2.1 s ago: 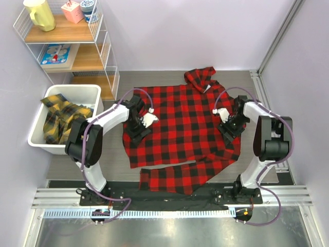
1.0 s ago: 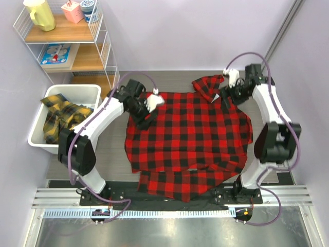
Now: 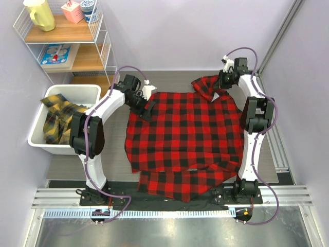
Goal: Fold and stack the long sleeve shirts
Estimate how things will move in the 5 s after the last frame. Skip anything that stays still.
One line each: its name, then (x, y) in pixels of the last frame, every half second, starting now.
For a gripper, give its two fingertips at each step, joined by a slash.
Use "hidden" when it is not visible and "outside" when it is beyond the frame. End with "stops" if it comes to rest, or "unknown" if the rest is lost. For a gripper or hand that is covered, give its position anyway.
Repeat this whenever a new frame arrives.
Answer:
robot's left gripper: (143, 115)/(151, 121) (142, 102)/(151, 108) (142, 101)/(151, 107) (142, 110)/(149, 116) (137, 117)/(144, 124) (141, 107)/(148, 113) (140, 92)/(148, 97) (141, 92)/(147, 97) (140, 92)/(145, 97) (140, 89)/(145, 94) (143, 90)/(146, 94)
robot's right gripper: (214, 88)/(214, 88) (219, 63)/(219, 63) (205, 60)/(215, 57) (231, 70)/(247, 61) (231, 117)/(241, 112) (233, 105)/(243, 101) (226, 92)/(235, 91) (221, 89)/(229, 88) (218, 89)/(222, 88) (220, 88)/(220, 88) (220, 88)/(220, 88)

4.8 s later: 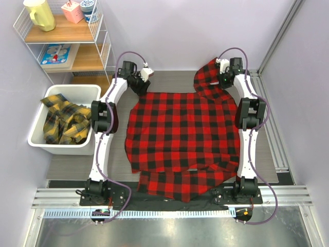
red and black plaid shirt: (188, 136) (188, 136) (188, 135) (188, 136) (188, 139) (189, 143) (189, 145) (189, 146) stops
robot's left gripper: (142, 89)/(146, 94) (144, 92)/(145, 94) (145, 90)/(145, 90) (142, 88)/(143, 88) (139, 97)/(139, 97) (137, 105)/(137, 106) (137, 117)/(137, 117) (137, 117)/(138, 120) (143, 107)/(146, 112) (140, 96)/(146, 102) (138, 92)/(144, 97)
robot's right gripper: (220, 88)/(220, 88) (219, 88)/(219, 88) (221, 84)/(221, 84) (227, 80)/(227, 80) (228, 93)/(228, 93) (229, 102)/(229, 102) (229, 115)/(229, 115) (229, 120)/(235, 118) (227, 97)/(236, 98) (225, 93)/(234, 94) (221, 94)/(221, 94)

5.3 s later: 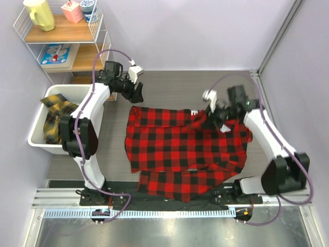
robot's left gripper: (137, 94)/(143, 100) (145, 121)/(148, 131) (191, 136)/(187, 146) (199, 148)/(193, 157) (198, 150)/(192, 159) (198, 154)/(195, 158) (200, 157)/(200, 157) (212, 151)/(212, 152) (222, 152)/(222, 153) (233, 149)/(233, 149) (202, 129)/(202, 129)
robot's right gripper: (203, 127)/(203, 127) (203, 143)/(209, 130) (206, 130)/(210, 130) (205, 134)/(208, 135) (205, 134)/(208, 135) (204, 134)/(208, 135) (205, 134)/(208, 135) (206, 134)/(209, 135) (205, 127)/(209, 127) (204, 132)/(208, 132) (212, 123)/(219, 124)

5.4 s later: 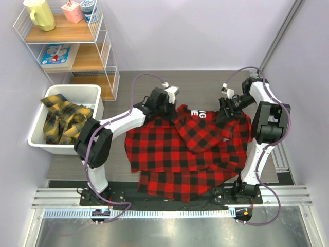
robot's left gripper: (176, 117)/(176, 117) (159, 120)/(159, 120) (147, 128)/(155, 128) (144, 101)/(151, 108) (137, 106)/(142, 113) (133, 108)/(135, 111) (132, 107)/(133, 109) (139, 100)/(143, 106) (140, 108)/(141, 109) (138, 109)/(138, 109) (137, 103)/(137, 103)
robot's right gripper: (216, 123)/(224, 123) (219, 125)/(226, 125) (220, 123)/(227, 123) (226, 107)/(234, 104) (229, 109)/(235, 104) (232, 111)/(235, 108) (235, 111)/(235, 111) (235, 111)/(235, 111) (236, 110)/(236, 110) stops

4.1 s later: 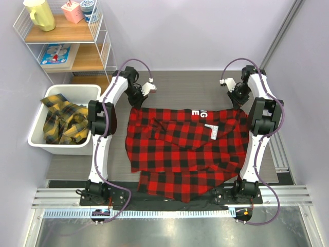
red and black plaid shirt: (187, 149) (187, 148) (187, 146) (187, 143) (187, 139) (188, 136) (189, 135) (189, 135) (189, 134) (190, 132) (190, 129)
robot's left gripper: (140, 109)/(140, 109) (138, 109)/(138, 109) (136, 101)/(136, 102) (132, 101)/(135, 103) (136, 105)/(139, 107) (135, 95)/(143, 99) (143, 124)/(148, 133) (150, 160)/(152, 170) (151, 169)/(151, 171) (159, 134)/(159, 134) (167, 146)/(167, 146)
robot's right gripper: (236, 110)/(236, 110) (236, 110)/(236, 110) (235, 107)/(235, 107) (235, 103)/(239, 101) (229, 109)/(232, 107) (228, 95)/(239, 91) (231, 127)/(236, 119) (225, 147)/(230, 141) (225, 149)/(230, 144) (222, 148)/(227, 141) (217, 149)/(221, 144)

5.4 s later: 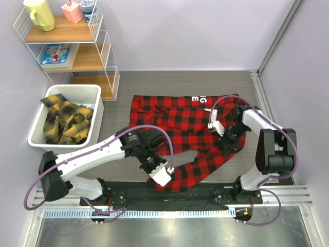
red and black plaid shirt: (191, 133) (190, 132) (188, 127) (189, 129) (189, 130) (189, 129) (189, 126) (190, 121) (190, 119) stops
robot's left gripper: (160, 176)/(160, 176) (163, 144)/(163, 144) (175, 139)/(175, 140) (160, 162)/(155, 168) (143, 148)/(143, 154) (140, 153)/(140, 155) (136, 146)/(136, 146) (138, 128)/(138, 129) (137, 121)/(137, 121) stops
robot's right gripper: (225, 155)/(225, 155) (229, 152)/(229, 152) (230, 132)/(230, 132) (233, 143)/(233, 143) (234, 151)/(234, 151) (234, 151)/(234, 151) (240, 135)/(240, 135) (239, 116)/(239, 116) (232, 105)/(232, 105) (232, 102)/(232, 102) (230, 104)/(231, 103)

